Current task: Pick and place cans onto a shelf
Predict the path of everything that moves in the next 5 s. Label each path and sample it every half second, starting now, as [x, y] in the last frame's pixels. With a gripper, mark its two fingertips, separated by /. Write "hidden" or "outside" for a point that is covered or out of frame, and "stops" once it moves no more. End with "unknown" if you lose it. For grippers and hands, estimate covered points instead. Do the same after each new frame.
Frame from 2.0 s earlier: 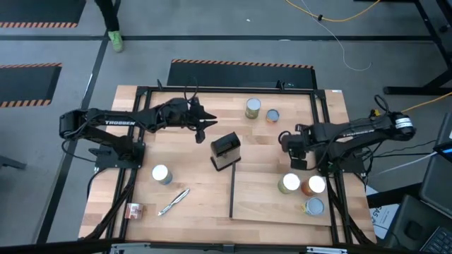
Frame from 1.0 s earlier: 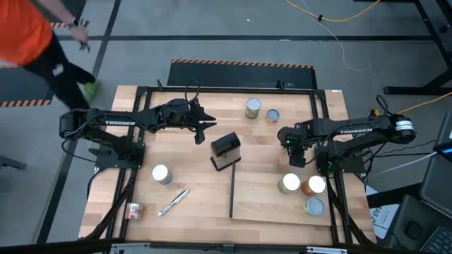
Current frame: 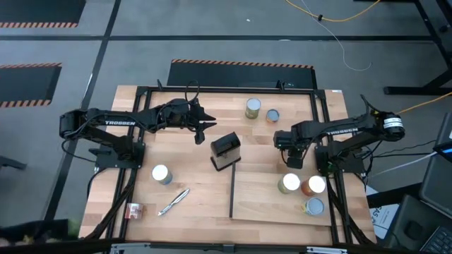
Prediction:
short red-labelled can: hidden hidden hidden [285, 169] [289, 200] hidden [290, 205] stops
robot's right gripper: [293, 154]/[293, 149] [293, 151]/[293, 150] [292, 143]/[292, 143] [289, 169]/[289, 168] [294, 207]/[294, 206] [293, 217]/[293, 217] [293, 215]/[293, 214] stops

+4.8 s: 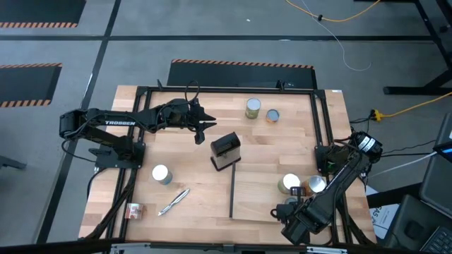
robot's right gripper: [293, 215]/[293, 213] [292, 215]/[292, 213] [291, 215]/[291, 213] [292, 216]/[292, 213] [291, 216]/[291, 213] [288, 219]/[288, 217] [289, 218]/[289, 216] [290, 220]/[290, 212] [284, 217]/[284, 208] [264, 213]/[264, 203] [249, 171]/[249, 161]

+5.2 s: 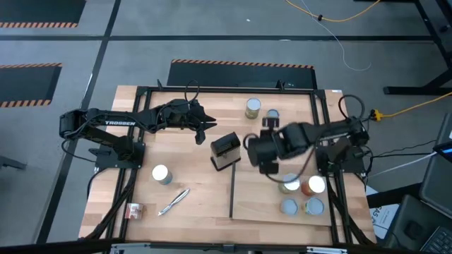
short orange-labelled can: [272, 116] [272, 116] [272, 116] [272, 116] [272, 116] [272, 116] hidden hidden hidden [261, 181] [262, 199]
robot's left gripper: [217, 121]/[217, 124] [215, 112]/[216, 115] [187, 115]/[187, 119] [177, 120]/[178, 125] stops
robot's right gripper: [260, 150]/[260, 141] [277, 122]/[279, 113] [272, 119]/[273, 111] [273, 118]/[274, 111] [273, 123]/[274, 116] [274, 125]/[274, 118] [274, 122]/[274, 119] [275, 122]/[275, 122] [265, 133]/[266, 132] [262, 175]/[262, 174] [260, 204]/[260, 203]

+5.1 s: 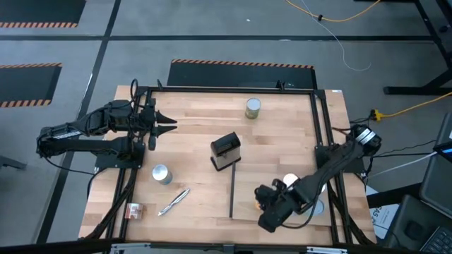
robot's left gripper: [178, 123]/[178, 127] [178, 123]/[178, 127] [178, 123]/[178, 127] [178, 123]/[178, 127] [178, 127]/[178, 131] [173, 147]/[173, 150] [175, 164]/[175, 167] [167, 184]/[168, 186] [167, 176]/[168, 178] [158, 176]/[159, 180] [159, 179]/[159, 183]
robot's right gripper: [261, 206]/[261, 206] [265, 211]/[265, 211] [265, 212]/[265, 211] [265, 213]/[266, 210] [265, 209]/[266, 204] [263, 177]/[263, 172] [265, 146]/[265, 141] [258, 135]/[258, 131] stops

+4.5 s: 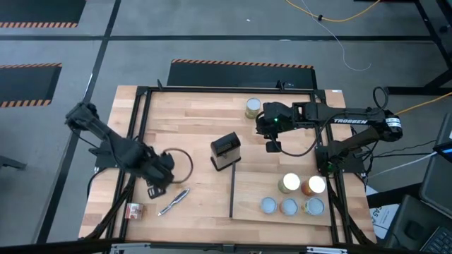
tall teal-labelled can: hidden hidden [162, 174] [163, 173] [168, 171] [186, 169] [204, 167] [224, 166] [247, 165] [260, 166] [256, 172]
robot's left gripper: [158, 176]/[159, 180] [159, 179]/[159, 183] [156, 177]/[156, 180] [158, 176]/[158, 180] [161, 179]/[161, 179] [172, 183]/[172, 183] [190, 175]/[190, 175] [212, 165]/[212, 165] [234, 164]/[234, 164] [254, 163]/[254, 163] [249, 170]/[249, 170]
robot's right gripper: [257, 133]/[257, 129] [257, 133]/[257, 129] [257, 133]/[257, 129] [257, 133]/[257, 129] [257, 133]/[257, 129] [256, 133]/[256, 129] [255, 134]/[255, 130] [250, 141]/[249, 137] [276, 133]/[275, 128] [290, 132]/[289, 128] [287, 138]/[287, 134]

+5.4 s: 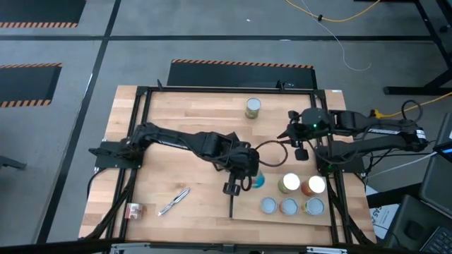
robot's left gripper: [247, 175]/[247, 175] [248, 177]/[248, 177] [247, 177]/[247, 177] [246, 179]/[246, 179] [246, 179]/[246, 179] [245, 179]/[245, 179] [246, 179]/[246, 179] [247, 179]/[246, 182] [248, 178]/[247, 181] [241, 163]/[240, 166] [221, 161]/[221, 164]
robot's right gripper: [278, 143]/[277, 139] [277, 144]/[277, 140] [273, 156]/[271, 152] [266, 170]/[264, 166] [263, 179]/[261, 176] [261, 182]/[259, 179] [260, 182]/[258, 179] [260, 182]/[258, 179] [261, 182]/[259, 179] [261, 177]/[259, 174] [257, 175]/[255, 172]

